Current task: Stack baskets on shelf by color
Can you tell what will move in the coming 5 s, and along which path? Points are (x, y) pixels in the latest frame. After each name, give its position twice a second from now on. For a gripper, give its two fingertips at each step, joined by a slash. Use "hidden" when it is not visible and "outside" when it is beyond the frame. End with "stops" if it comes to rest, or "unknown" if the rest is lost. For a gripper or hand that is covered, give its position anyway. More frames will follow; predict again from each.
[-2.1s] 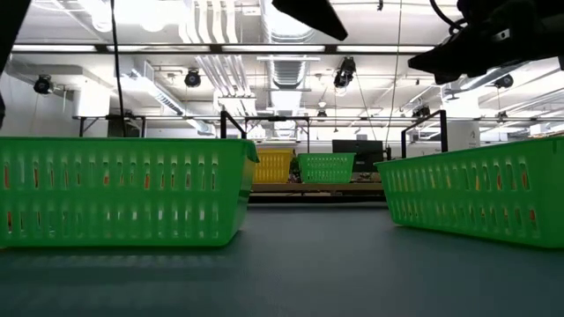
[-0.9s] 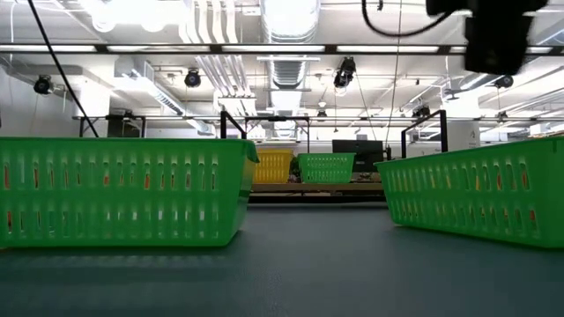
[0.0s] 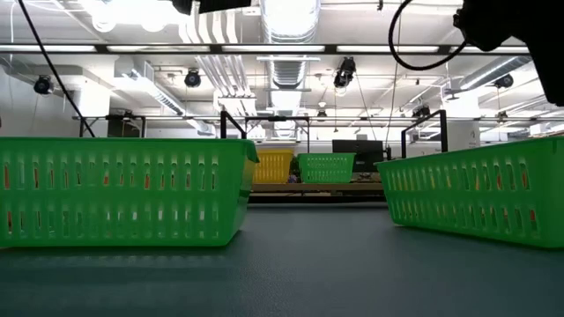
orange plastic basket: (539, 193) (539, 193) (539, 193) (544, 193) (551, 179) (557, 158) hidden (409, 49) (383, 100) (385, 136) (389, 156)
robot's left gripper: (249, 1)/(249, 1) (231, 0)/(231, 0) (231, 2)/(231, 2) (231, 3)/(231, 3) (231, 4)/(231, 4) (231, 3)/(231, 3) outside (230, 4)/(230, 4) stops
robot's right gripper: outside (507, 114)/(531, 121) (507, 153)/(527, 157) (517, 185)/(536, 186) (542, 195)/(543, 195) outside outside (367, 18)/(367, 18) (364, 98)/(364, 98) (382, 134)/(382, 134) (382, 152)/(382, 152)

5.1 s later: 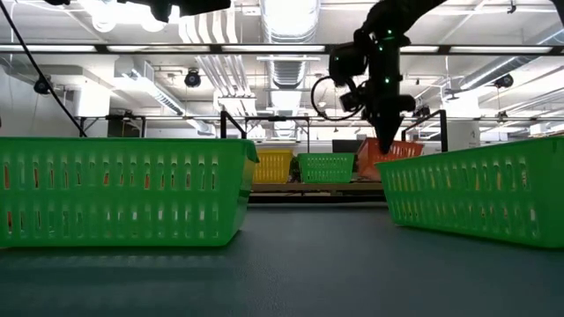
robot's left gripper: (229, 3)/(229, 3) (229, 3)/(229, 3) (229, 3)/(229, 3) (229, 3)/(229, 3) (229, 3)/(229, 3) (229, 3)/(229, 3) (229, 3)/(229, 3) (229, 3)/(229, 3) (229, 3)/(229, 3) (230, 9)/(230, 9) (236, 30)/(236, 30)
robot's right gripper: (382, 156)/(382, 156) (387, 166)/(387, 166) (381, 166)/(381, 166) (381, 165)/(379, 164) (401, 164)/(399, 164) (403, 163)/(403, 163) (403, 163)/(403, 163) (404, 163)/(403, 163) (395, 146)/(393, 145) (378, 76)/(377, 78) (372, 46)/(370, 48)

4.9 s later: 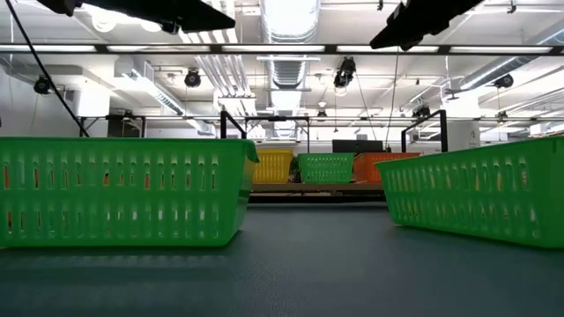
green plastic basket: (115, 191) (115, 191) (115, 191) (115, 191) (115, 191) (120, 188) (172, 176) (229, 102) (299, 82) (318, 115) (321, 135)
robot's left gripper: (233, 24)/(233, 24) (245, 42)/(245, 42) (245, 42)/(245, 42) (247, 35)/(247, 35) (247, 32)/(247, 32) (248, 31)/(248, 31) (248, 32)/(248, 32) outside stops
robot's right gripper: (372, 43)/(370, 45) (359, 60)/(357, 61) (322, 71)/(305, 73) (287, 116)/(255, 114) (266, 138)/(227, 133) (261, 173)/(227, 169) (243, 158)/(243, 158) (252, 70)/(251, 70) (301, 63)/(301, 63) (310, 109)/(310, 109) (315, 128)/(315, 128)

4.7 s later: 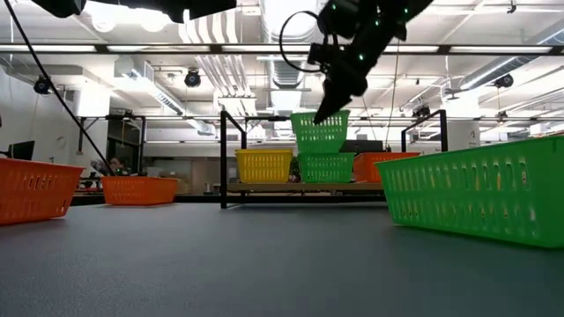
green plastic basket: (320, 132) (322, 136) (323, 141) (323, 143) (325, 149) (326, 156) (328, 163) stops
robot's left gripper: (235, 4)/(235, 4) (235, 3)/(235, 3) (235, 3)/(235, 3) (235, 3)/(235, 3) (235, 3)/(235, 3) (235, 3)/(235, 3) (235, 3)/(235, 3) (235, 3)/(235, 3) (230, 32)/(230, 32) (218, 70)/(218, 70) (141, 139)/(141, 139)
robot's right gripper: (314, 124)/(314, 124) (317, 131)/(317, 131) (317, 133)/(317, 133) (317, 135)/(317, 135) (319, 143)/(319, 143) (326, 143)/(326, 141) (339, 105)/(338, 106) (339, 73)/(339, 73) (348, 76)/(348, 76) (370, 62)/(370, 62) (373, 59)/(373, 59)

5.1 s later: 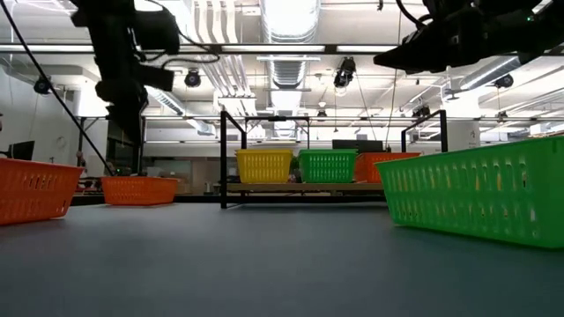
orange plastic basket: (140, 190) (140, 190) (139, 190) (130, 183) (129, 154) (175, 163) (221, 172) (229, 191) stops
robot's left gripper: (138, 146)/(138, 146) (143, 170)/(138, 173) (144, 186)/(138, 189) (139, 182)/(139, 182) (140, 134)/(140, 134) (209, 104)/(209, 104) (236, 145)/(235, 145) (247, 121)/(242, 119) (260, 33)/(257, 34) (230, 28)/(228, 29) (210, 24)/(208, 23)
robot's right gripper: (373, 59)/(373, 59) (373, 61)/(373, 61) (374, 61)/(374, 61) (374, 61)/(374, 61) (374, 61)/(374, 61) (374, 61)/(374, 61) (374, 64)/(374, 64) (374, 68)/(374, 68) (324, 72)/(324, 72) (256, 102)/(257, 103) (211, 130)/(219, 134)

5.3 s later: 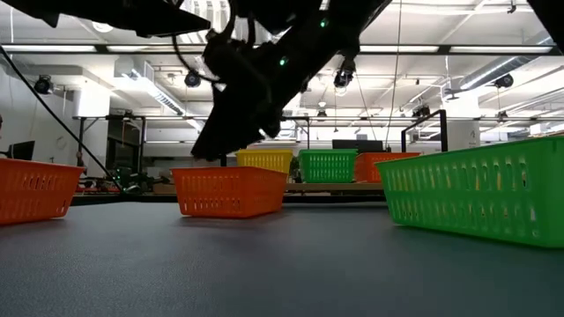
orange plastic basket: (229, 191) (236, 173) (244, 154) (259, 131) (307, 96) (350, 102) (373, 127) (379, 139) (385, 150) (389, 160) (389, 165)
robot's right gripper: (193, 155)/(203, 158) (193, 172)/(200, 172) (202, 171)/(203, 171) (252, 81)/(251, 81) (309, 59)/(308, 59) (355, 82)/(355, 82) (371, 105)/(371, 105) (379, 126)/(379, 126) (383, 134)/(382, 133) (380, 120)/(379, 119) (366, 138)/(366, 138)

